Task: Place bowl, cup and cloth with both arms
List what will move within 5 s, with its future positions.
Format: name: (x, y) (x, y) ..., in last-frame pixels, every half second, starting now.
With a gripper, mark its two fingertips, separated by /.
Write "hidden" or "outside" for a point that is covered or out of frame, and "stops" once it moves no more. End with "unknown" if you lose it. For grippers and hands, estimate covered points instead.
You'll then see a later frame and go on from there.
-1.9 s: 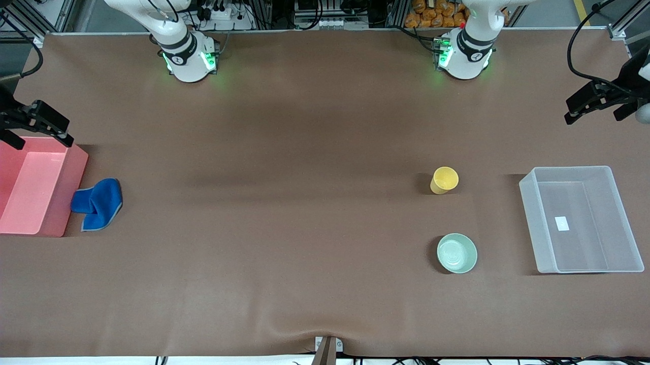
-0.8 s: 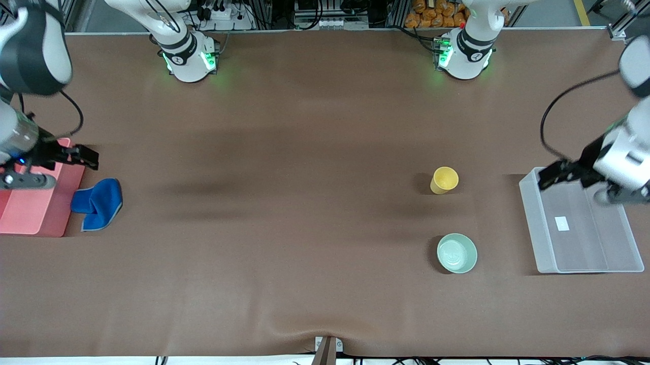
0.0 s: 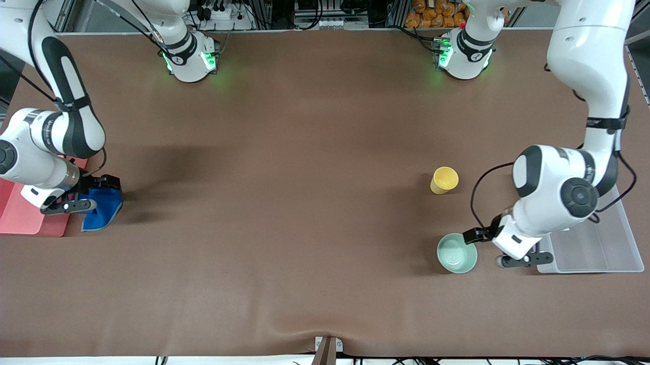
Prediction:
blue cloth: (99, 204) (99, 204) (103, 205) (61, 200) (21, 196) (30, 199) (34, 203) stops
mint green bowl: (457, 252) (457, 252) (456, 248) (460, 249) (464, 249) (518, 233) (582, 201) (590, 188) (576, 195) (561, 203) (561, 203)
robot's left gripper: (467, 241)/(496, 238) (460, 239)/(483, 237) (467, 241)/(481, 240) (469, 243)/(475, 243) (482, 249)/(483, 249) (540, 233)/(541, 233) (605, 205)/(606, 205) (608, 194)/(609, 194) (587, 204)/(588, 205) (576, 205)/(589, 210) (572, 193)/(597, 198)
robot's right gripper: (89, 192)/(117, 188) (86, 195)/(109, 191) (103, 199)/(106, 199) (43, 184)/(45, 183) (12, 192)/(14, 191) (19, 199)/(27, 196) (4, 195)/(31, 182) (45, 205)/(76, 195) (100, 185)/(134, 184) (86, 155)/(120, 155) (46, 156)/(86, 156)

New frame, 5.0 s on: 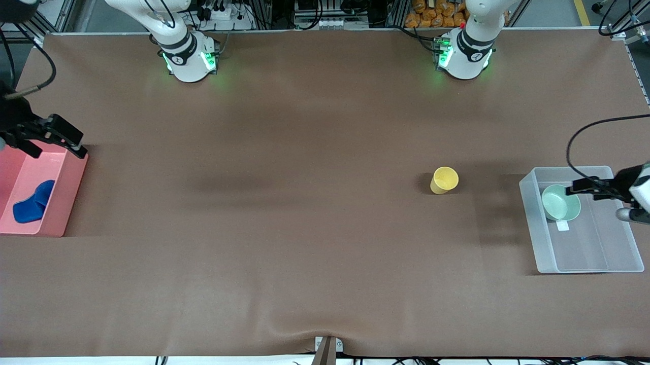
yellow cup: (444, 180) (444, 180) (444, 180) (444, 180) (450, 182) (484, 190) (554, 197) (605, 212) (584, 240) (568, 242) (570, 245)
robot's left gripper: (567, 192)/(592, 197) (504, 192)/(529, 189) (465, 186)/(489, 182) (452, 179)/(473, 175) (455, 179)/(459, 178) (475, 188)/(476, 187) (577, 194)/(578, 194) (628, 216)/(629, 217) (602, 246)/(603, 247) (581, 246)/(583, 247) (581, 237)/(605, 251)
robot's right gripper: (43, 155)/(84, 155) (48, 154)/(90, 153) (55, 154)/(97, 152) (47, 146)/(90, 145) stops

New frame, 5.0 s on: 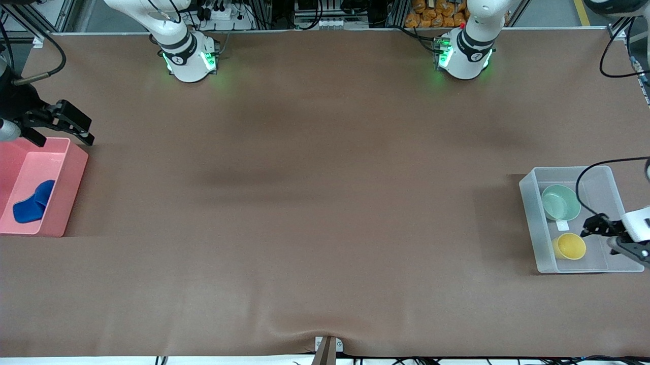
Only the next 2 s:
robot's left gripper: (584, 235)/(611, 251) (596, 207)/(637, 219) (588, 192)/(632, 197) (577, 177)/(623, 182) (581, 149)/(626, 149)

